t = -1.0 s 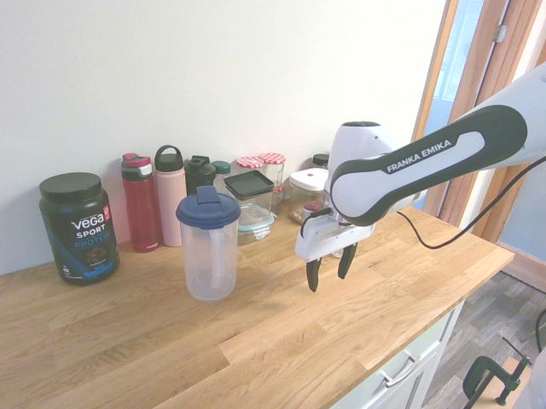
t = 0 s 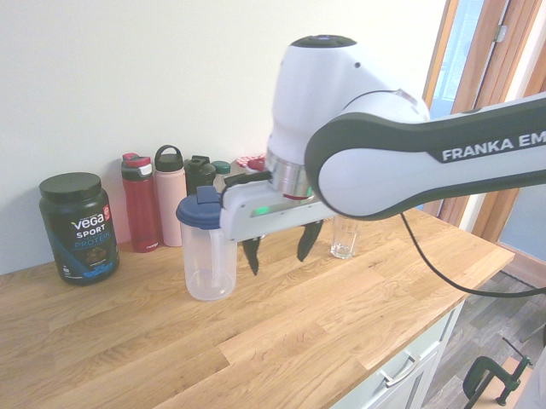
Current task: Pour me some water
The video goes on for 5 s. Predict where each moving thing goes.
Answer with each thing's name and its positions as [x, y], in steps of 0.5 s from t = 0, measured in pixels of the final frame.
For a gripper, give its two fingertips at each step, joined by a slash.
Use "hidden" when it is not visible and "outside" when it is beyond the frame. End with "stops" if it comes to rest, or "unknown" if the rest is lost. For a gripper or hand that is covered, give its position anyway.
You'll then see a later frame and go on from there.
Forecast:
clear pitcher with blue lid: [209, 244] [209, 244] [209, 244] [209, 244] [209, 244] [219, 239] [262, 212] [351, 219] [407, 223] [421, 209] [405, 200]
gripper: [256, 275]/[301, 262] [226, 269]/[269, 258] [197, 263]/[236, 254] [205, 262]/[227, 259] [211, 262]/[224, 259] [222, 256]/[237, 252] [280, 224]/[293, 219] [378, 222]/[383, 219] [437, 222]/[437, 218] [450, 203]/[447, 200] [429, 188]/[425, 185]

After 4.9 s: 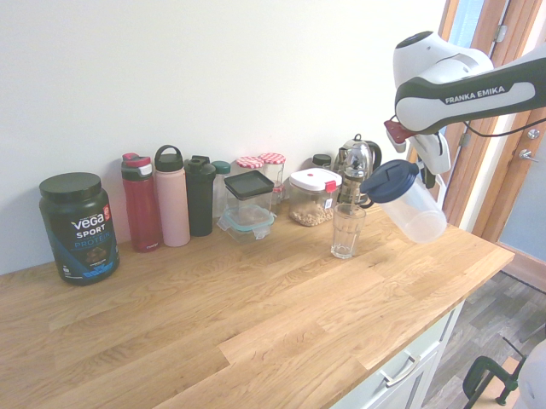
clear pitcher with blue lid: [405, 199] [403, 202] [405, 203] [404, 182] [395, 187] [408, 187] [378, 196] [285, 217] [223, 240] [215, 253] [211, 260]
gripper: [430, 187]/[426, 185] [425, 188]/[421, 186] [427, 189]/[423, 187] [428, 176]/[427, 174] [415, 187]/[416, 183] [428, 191]/[433, 187] [400, 206]/[408, 200] [308, 234]/[320, 224] [244, 260]/[260, 247] [231, 273]/[248, 261] [227, 281]/[243, 269]

